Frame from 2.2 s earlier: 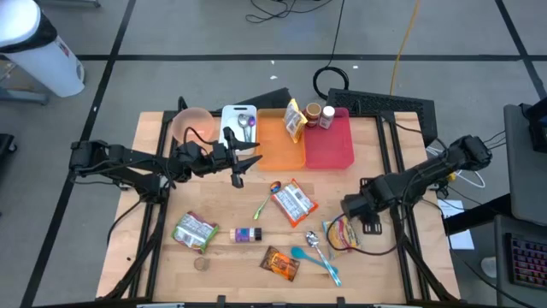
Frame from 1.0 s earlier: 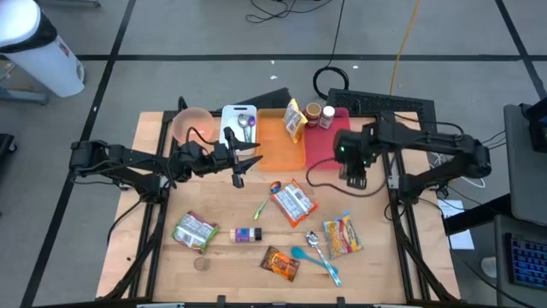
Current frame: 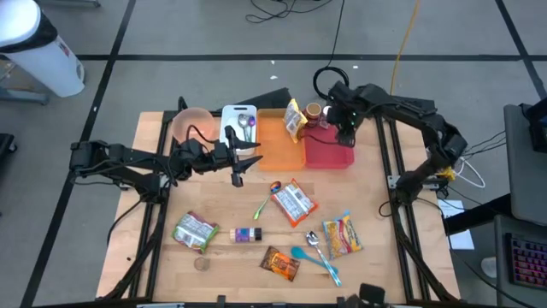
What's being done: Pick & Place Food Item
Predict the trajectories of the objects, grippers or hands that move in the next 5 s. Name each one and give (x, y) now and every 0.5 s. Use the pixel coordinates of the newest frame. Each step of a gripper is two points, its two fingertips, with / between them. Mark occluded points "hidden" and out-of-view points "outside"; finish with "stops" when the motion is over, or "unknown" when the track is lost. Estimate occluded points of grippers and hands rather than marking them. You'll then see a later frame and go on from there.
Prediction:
robot's left gripper: (261, 144)/(263, 156) (262, 147)/(263, 159) (262, 147)/(263, 159) (262, 147)/(263, 159) (262, 147)/(263, 159) (262, 147)/(263, 159) (262, 149)/(263, 161) (262, 149)/(263, 161) (262, 149)/(263, 160) (263, 150)/(263, 162) (264, 162)/(263, 173)
robot's right gripper: (343, 135)/(345, 126) (344, 121)/(346, 112) (341, 121)/(344, 113) (340, 120)/(342, 113) (341, 122)/(343, 115) (339, 121)/(341, 113) (338, 121)/(340, 113) (336, 122)/(339, 111) (340, 114)/(343, 103) (328, 129)/(334, 120) (320, 190)/(315, 178)

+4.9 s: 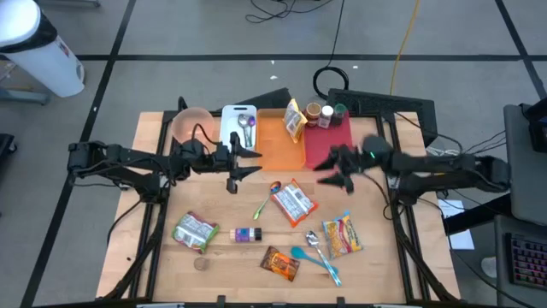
robot's left gripper: (263, 157)/(263, 168) (264, 185)/(261, 196) (260, 202)/(259, 213) (252, 209)/(252, 220) (236, 218)/(239, 228) (231, 230)/(235, 240) (218, 246)/(224, 255) (204, 241)/(211, 249) (201, 236)/(208, 243) (199, 237)/(204, 242) (201, 240)/(201, 240)
robot's right gripper: (317, 181)/(313, 170) (318, 215)/(313, 199) (296, 226)/(294, 211) (288, 220)/(286, 205) (289, 219)/(287, 204) (286, 211)/(286, 197) (287, 199)/(288, 184) stops

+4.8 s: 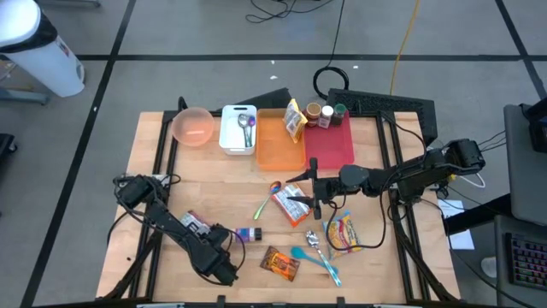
green snack packet: (195, 229) (193, 226) (197, 226) (204, 224) (214, 220) (231, 215) (252, 206) (268, 196) (273, 194) (277, 192) (277, 191)
robot's left gripper: (201, 240)/(202, 240) (195, 235)/(195, 235) (198, 229)/(198, 229) (202, 226)/(202, 226) (206, 214)/(206, 214) (223, 206)/(223, 206) (246, 198)/(246, 198) (262, 190)/(262, 190) (268, 190)/(268, 190) (272, 190)/(272, 190) (272, 188)/(272, 188)
robot's right gripper: (287, 197)/(286, 182) (287, 197)/(286, 182) (287, 197)/(286, 182) (289, 204)/(286, 190) (287, 207)/(283, 193) (286, 205)/(281, 191) (284, 206)/(280, 191) (277, 205)/(273, 191) (274, 204)/(271, 190) (272, 193)/(272, 183) (272, 188)/(272, 188)

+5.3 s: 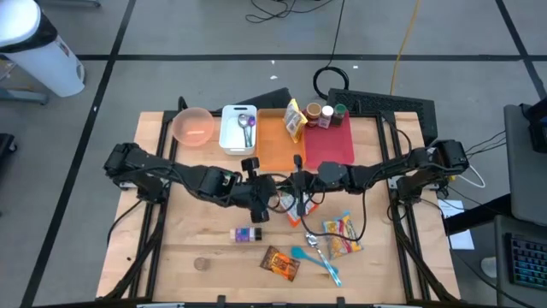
green snack packet: (278, 190) (276, 187) (277, 181) (275, 150) (275, 127) (276, 119) stops
robot's left gripper: (273, 183)/(274, 185) (272, 169)/(274, 181) (243, 172)/(247, 186) (241, 190)/(243, 202) (238, 168)/(242, 179) (240, 176)/(243, 189) stops
robot's right gripper: (272, 187)/(272, 187) (272, 183)/(272, 183) (278, 175)/(278, 175) (280, 151)/(280, 151) (267, 115)/(267, 115) (271, 112)/(271, 112) (273, 114)/(273, 114) stops

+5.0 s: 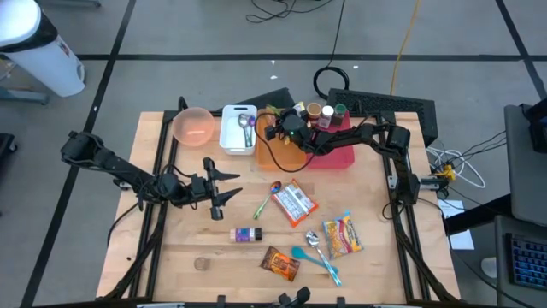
robot's left gripper: (240, 176)/(243, 189) (240, 176)/(243, 189) (240, 176)/(243, 189) (241, 176)/(243, 189) (241, 177)/(243, 189) (237, 174)/(241, 186) (238, 172)/(244, 188) (245, 185)/(250, 200) (258, 188)/(263, 200) (261, 188)/(267, 198) (267, 195)/(273, 205)
robot's right gripper: (275, 114)/(276, 113) (274, 114)/(279, 112) (278, 114)/(283, 111) (282, 109)/(287, 107) (285, 102)/(290, 99) (272, 132)/(277, 123) (274, 202)/(273, 184) (286, 224)/(283, 207) (287, 217)/(285, 201) (296, 205)/(298, 189) (298, 200)/(301, 184)

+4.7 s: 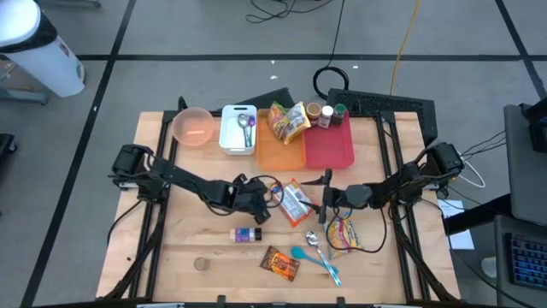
iridescent spoon with green handle: (268, 199) (268, 199) (268, 199) (267, 198) (259, 183) (257, 169) (268, 171) (284, 180) (300, 189) (296, 191) (290, 195)
robot's left gripper: (262, 191)/(269, 201) (267, 195)/(273, 205) (262, 193)/(268, 201) (264, 197)/(264, 198) (252, 183)/(252, 184) (248, 167)/(248, 167) (278, 177)/(278, 177) (289, 184)/(289, 184) (302, 190)/(302, 190) (301, 184)/(301, 184) (291, 195)/(291, 195)
robot's right gripper: (299, 201)/(301, 185) (299, 201)/(301, 185) (299, 201)/(301, 185) (299, 200)/(301, 184) (299, 198)/(302, 182) (299, 203)/(302, 187) (301, 197)/(307, 182) (305, 192)/(311, 180) (308, 186)/(314, 175) (307, 182)/(315, 171) (308, 191)/(315, 177)

